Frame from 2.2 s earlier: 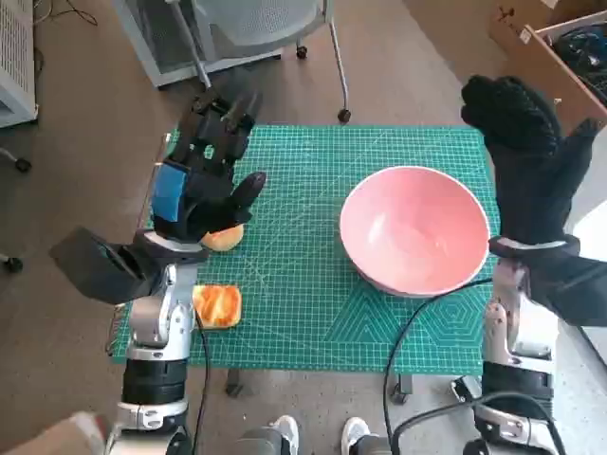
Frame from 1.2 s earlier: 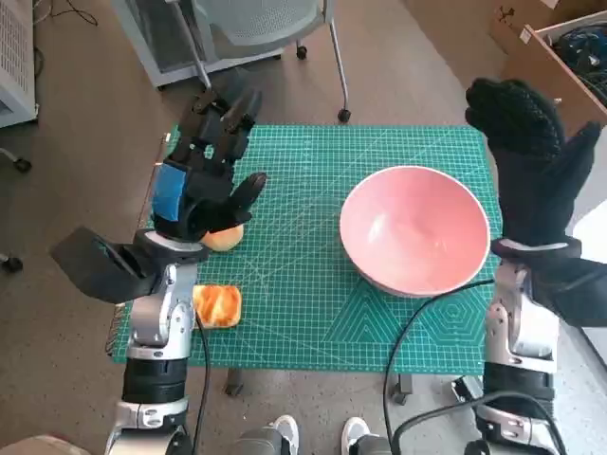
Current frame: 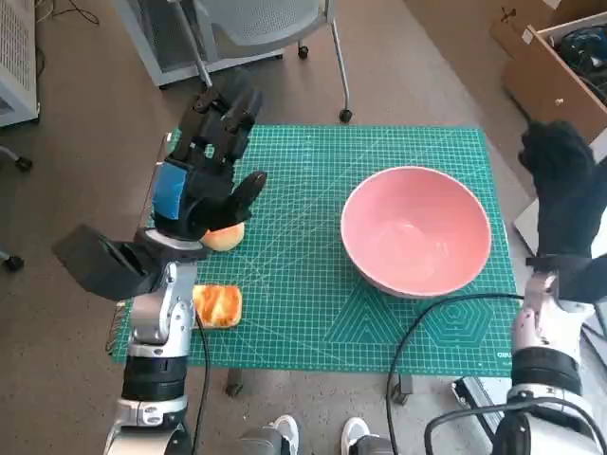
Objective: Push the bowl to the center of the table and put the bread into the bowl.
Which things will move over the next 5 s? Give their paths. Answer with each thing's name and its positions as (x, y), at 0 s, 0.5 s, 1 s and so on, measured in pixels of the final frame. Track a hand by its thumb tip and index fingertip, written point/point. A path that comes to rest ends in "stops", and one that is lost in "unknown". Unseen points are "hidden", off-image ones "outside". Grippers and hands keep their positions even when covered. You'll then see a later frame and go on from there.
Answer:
pink bowl: (415, 232) (415, 232) (414, 232) (392, 234) (370, 235) (355, 235) (342, 236) stops
left robot hand: (262, 175)/(256, 94) (263, 175)/(257, 95) (259, 175)/(252, 89) (249, 181)/(239, 95) (239, 186)/(226, 101) (237, 187)/(223, 102) (238, 188)/(222, 102) (241, 188)/(226, 104) (239, 188)/(225, 104) (239, 188)/(224, 103) (234, 192)/(216, 103)
right robot hand: (605, 156)/(557, 126) (585, 171)/(537, 155) (532, 186)/(488, 177) (504, 175)/(461, 170) (476, 165)/(434, 163) (459, 156)/(418, 155) (446, 148)/(404, 148) (443, 143)/(402, 144) (514, 125)/(461, 106) (560, 124)/(491, 90) (562, 133)/(488, 91)

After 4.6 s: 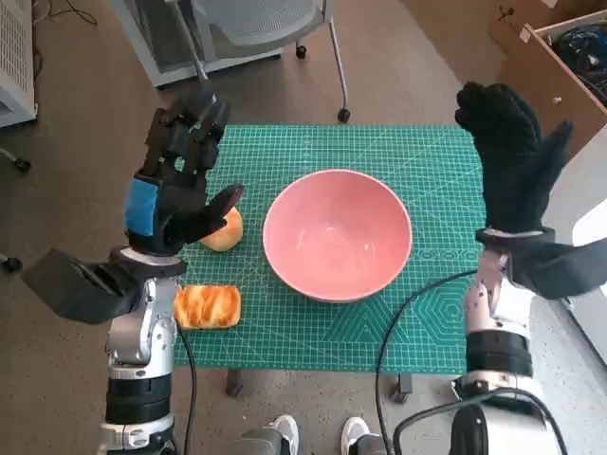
long ridged bread: (201, 306) (201, 306) (201, 306) (201, 306) (201, 306) (201, 306) (201, 306) (201, 307) (200, 308) (201, 280) (236, 248)
left robot hand: (239, 188)/(224, 103) (232, 193)/(213, 102) (185, 236)/(189, 122) (180, 289)/(206, 189) (186, 307)/(217, 217) (192, 325)/(229, 246) (197, 335)/(235, 268) (201, 336)/(238, 284) (200, 331)/(234, 292) (199, 305)/(233, 266) (231, 273)/(267, 234)
right robot hand: (567, 124)/(495, 88) (561, 135)/(487, 92) (557, 133)/(484, 92) (537, 126)/(469, 91) (534, 123)/(465, 89) (531, 121)/(461, 88) (531, 120)/(462, 87) (533, 122)/(464, 87) (531, 124)/(462, 89) stops

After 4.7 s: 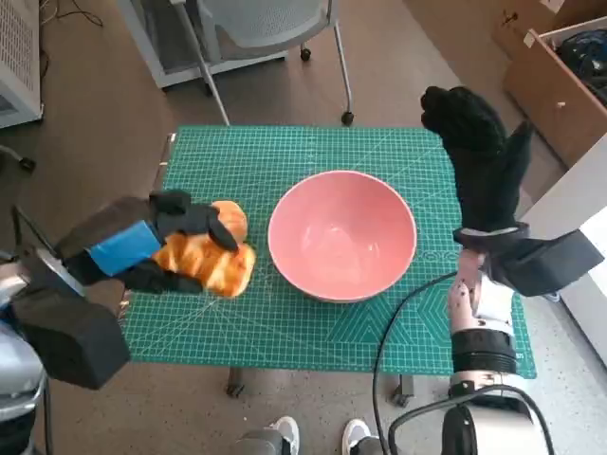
long ridged bread: (203, 262) (258, 238) (312, 215) (325, 226) (337, 237) (347, 246) (345, 246) stops
left robot hand: (200, 287)/(234, 247) (252, 264)/(289, 226) (304, 241)/(343, 204) (311, 242)/(356, 187) (317, 243)/(368, 170) (317, 244)/(370, 154) (289, 239)/(332, 141) (261, 235)/(293, 128) (236, 234)/(260, 124) (226, 250)/(249, 158) (226, 249)/(242, 172)
right robot hand: (526, 124)/(458, 91) (533, 128)/(463, 93) (539, 132)/(469, 95) (543, 136)/(473, 98) (548, 141)/(477, 102) (550, 144)/(480, 104) (543, 141)/(474, 104) (536, 139)/(468, 104) (530, 137)/(463, 103) (526, 136)/(460, 103) (532, 136)/(464, 103)

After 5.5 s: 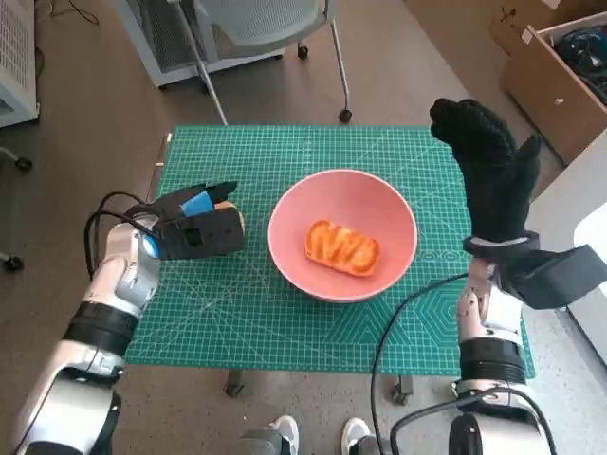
round bread bun: (220, 226) (220, 225) (221, 212) (256, 207) (292, 201) (324, 208) (352, 214) (368, 217) (356, 215) stops
left robot hand: (226, 248)/(236, 185) (225, 246)/(243, 199) (226, 236)/(246, 197) (259, 233)/(284, 190) (291, 229)/(322, 182) (322, 239)/(355, 191) (336, 243)/(369, 168) (335, 230)/(359, 139) (313, 199)/(328, 100) (283, 171)/(285, 67) (273, 160)/(271, 52)
right robot hand: (537, 137)/(468, 103) (535, 145)/(468, 112) (538, 145)/(469, 112) (539, 147)/(470, 114) (540, 149)/(471, 115) (542, 152)/(472, 118) (550, 150)/(479, 113) (562, 144)/(488, 104) (579, 132)/(499, 88) (594, 123)/(505, 73) (593, 117)/(502, 68)

